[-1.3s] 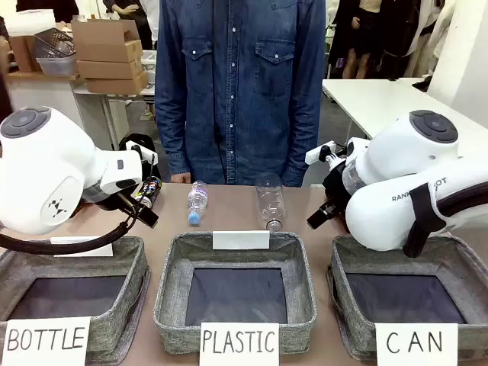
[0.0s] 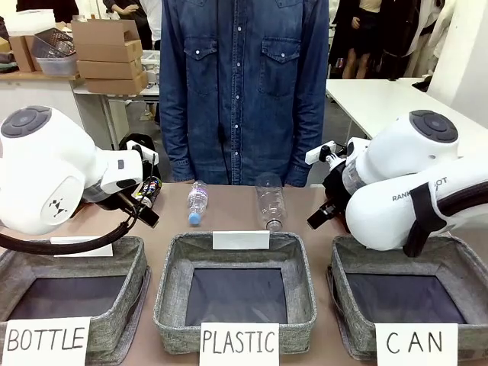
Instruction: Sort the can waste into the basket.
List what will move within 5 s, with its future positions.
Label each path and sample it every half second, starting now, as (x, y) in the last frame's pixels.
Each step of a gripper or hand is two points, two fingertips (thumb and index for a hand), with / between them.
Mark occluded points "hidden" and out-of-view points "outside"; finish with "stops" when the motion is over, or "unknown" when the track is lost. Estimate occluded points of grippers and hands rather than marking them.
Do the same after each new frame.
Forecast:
large clear plastic bottle: (271, 201) (271, 201) (271, 201) (271, 201) (271, 201) (271, 201) (274, 202) (255, 122) (237, 47) (230, 129) (223, 290)
hand on the right: outside outside outside outside outside (276, 159)/(286, 178) (265, 176)/(281, 190) (259, 110)/(251, 136) (260, 43)/(237, 71) (241, 119)/(233, 138) (208, 263)/(223, 277)
robot's left gripper: (153, 223)/(128, 207) (104, 169)/(77, 150) (119, 175)/(104, 160) outside/(27, 134) outside/(18, 136) outside outside/(4, 130) (91, 111)/(93, 137) (116, 148)/(94, 152) (116, 154)/(93, 157) (134, 167)/(110, 169)
robot's right gripper: (334, 205)/(309, 222) (377, 153)/(348, 168) (368, 159)/(343, 169) (449, 165)/(459, 135) (466, 162)/(479, 118) (474, 166)/outside stops

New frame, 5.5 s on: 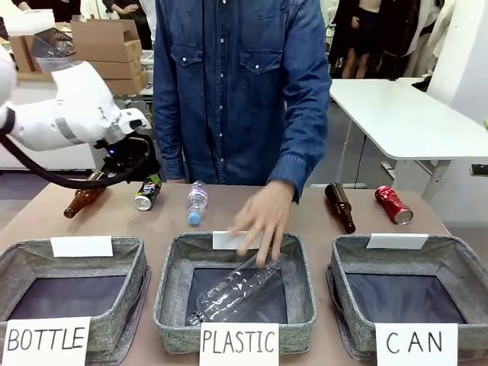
small plastic bottle with blue cap: (197, 202) (197, 202) (197, 202) (198, 202) (198, 202) (198, 203) (209, 143) (220, 84) (235, 75) (193, 277) (196, 292)
black soda can: (148, 193) (148, 193) (145, 192) (136, 190) (97, 181) (58, 173) (44, 176) (30, 178) (18, 178) (0, 185) (5, 185)
hand on the left: (185, 185)/(179, 197) outside outside outside outside (210, 197)/(199, 203) (214, 140)/(216, 148) (218, 83)/(232, 93) (226, 70)/(242, 91) (213, 255)/(203, 274) (218, 230)/(207, 255)
hand on the right: (230, 235)/(240, 254) (256, 162)/(261, 173) (264, 176)/(269, 186) (272, 187)/(277, 196) (279, 188)/(283, 198) (285, 189)/(290, 200) stops
robot's left gripper: (156, 183)/(131, 181) (163, 197)/(138, 195) (158, 199)/(142, 197) (153, 197)/(143, 196) (139, 191)/(129, 190) (69, 178)/(59, 178) (6, 207)/(5, 204) (19, 201)/(17, 200) (29, 189)/(30, 183) outside outside

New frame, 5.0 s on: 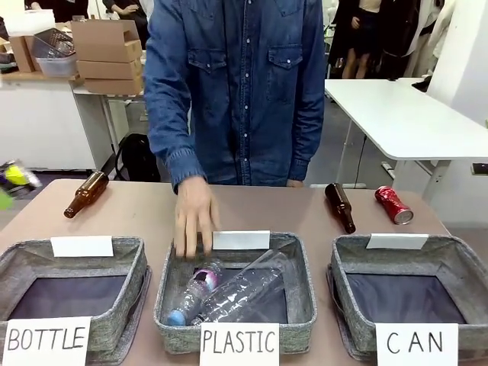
black soda can: (5, 185) (132, 172) (238, 184) (330, 215) (406, 238) (416, 279) (436, 298) (445, 297) stops
brown glass bottle: (340, 206) (340, 206) (340, 206) (340, 206) (340, 206) (340, 206) (338, 206) hidden (236, 44) (232, 42) (227, 40)
hand on the left: (218, 230)/(207, 255) outside outside outside outside outside outside outside (213, 128)/(217, 143) (218, 93)/(226, 107) (226, 35)/(240, 49)
hand on the right: (287, 188)/(291, 198) (276, 189)/(280, 199) outside outside outside outside (323, 202)/(343, 208) (285, 135)/(285, 149) (251, 61)/(231, 79) (249, 56)/(232, 75) (258, 79)/(251, 103)
robot's left gripper: outside (128, 178)/(129, 167) (315, 184)/(310, 168) (437, 270)/(426, 253) (424, 251)/(414, 236) (431, 255)/(407, 219) (422, 254)/(398, 219) (312, 225)/(297, 199) (180, 194)/(167, 184) (50, 146)/(35, 175) outside
robot's right gripper: (474, 167)/outside outside outside outside outside outside outside outside outside (417, 135)/(422, 92) (413, 113)/(425, 60)

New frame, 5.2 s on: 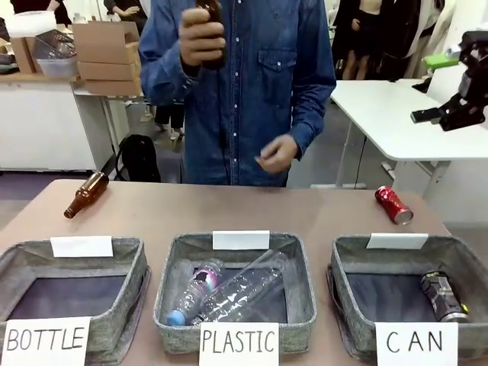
brown glass bottle: (210, 24) (111, 134) (58, 291) (45, 292) stops
brown glass bottle: (88, 193) (88, 193) (88, 193) (88, 193) (88, 193) (88, 193) (88, 193) (88, 193) (143, 182) (226, 19) (217, 19)
hand on the left: (208, 14)/(223, 29) (129, 118)/(108, 154) (83, 271)/(48, 291) (124, 201)/(102, 218) (185, 180)/(180, 188) (184, 184)/(178, 193) (188, 182)/(179, 186) (136, 192)/(116, 192) (155, 178)/(127, 181) (223, 4)/(246, 17) (221, 8)/(240, 23)
hand on the right: (262, 155)/(256, 160) (286, 186)/(291, 195) (281, 186)/(286, 192) (277, 188)/(282, 197) (271, 189)/(276, 198) (271, 188)/(276, 198) (278, 190)/(282, 200) outside outside outside outside
robot's left gripper: outside outside outside outside outside (21, 69)/(28, 131) (40, 71)/(44, 130) stops
robot's right gripper: (412, 114)/(424, 61) (412, 114)/(423, 61) (412, 114)/(423, 62) (412, 114)/(423, 62) (411, 115)/(422, 62) (411, 115)/(422, 62) (411, 115)/(422, 63) (411, 120)/(417, 70) (401, 147)/(371, 137) (442, 151)/(403, 152) (423, 191)/(391, 194)

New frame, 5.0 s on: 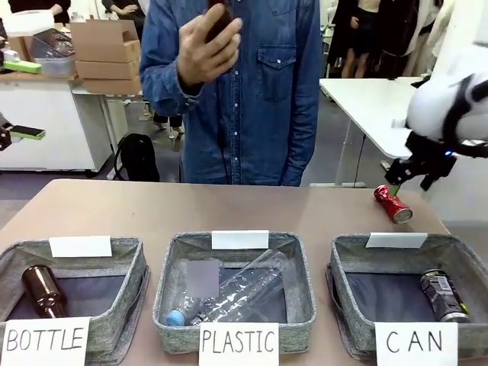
red soda can: (393, 205) (393, 205) (392, 205) (391, 204) (393, 204) (395, 204) (401, 195) (408, 184) (432, 172) (465, 176) (460, 190)
brown glass bottle: (217, 19) (112, 211) (89, 288) (85, 289) (83, 288) stops
hand on the left: (221, 8)/(240, 23) (125, 199)/(104, 226) (100, 271)/(82, 294) (101, 254)/(89, 274) (135, 222)/(125, 236) (169, 189)/(161, 199) (180, 183)/(172, 192) (184, 184)/(177, 193) (190, 184)/(183, 194) stops
hand on the right: outside outside (280, 187)/(286, 196) (278, 187)/(284, 197) (274, 187)/(279, 196) (270, 187)/(275, 196) (272, 188)/(278, 197) (277, 189)/(281, 198) (282, 189)/(287, 199) (282, 191)/(287, 200) outside
robot's right gripper: (423, 191)/(391, 194) (399, 205)/(370, 208) (403, 206)/(374, 208) (413, 204)/(383, 208) (404, 206)/(384, 209) (392, 208)/(390, 208) (392, 206)/(388, 206) (391, 204)/(391, 204) (425, 180)/(425, 180) (446, 198)/(446, 198) (439, 201)/(450, 215)

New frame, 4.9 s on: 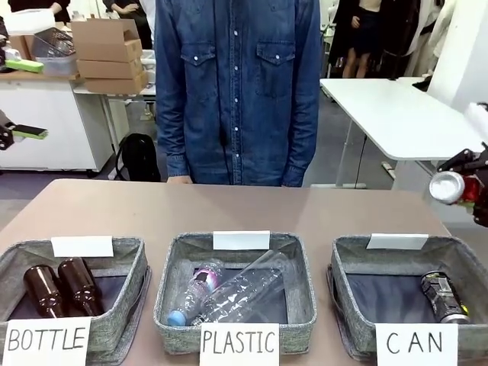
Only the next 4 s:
red soda can: (459, 188) (444, 210) (381, 273) (399, 299) (403, 305) stops
robot's right gripper: (442, 206)/(444, 209) (435, 202)/(449, 218) (434, 189)/(465, 224) (432, 184)/(466, 223) (430, 149)/(453, 152) (435, 148)/(448, 107) (433, 141)/(445, 94) (432, 145)/(444, 100) (432, 145)/(444, 100)

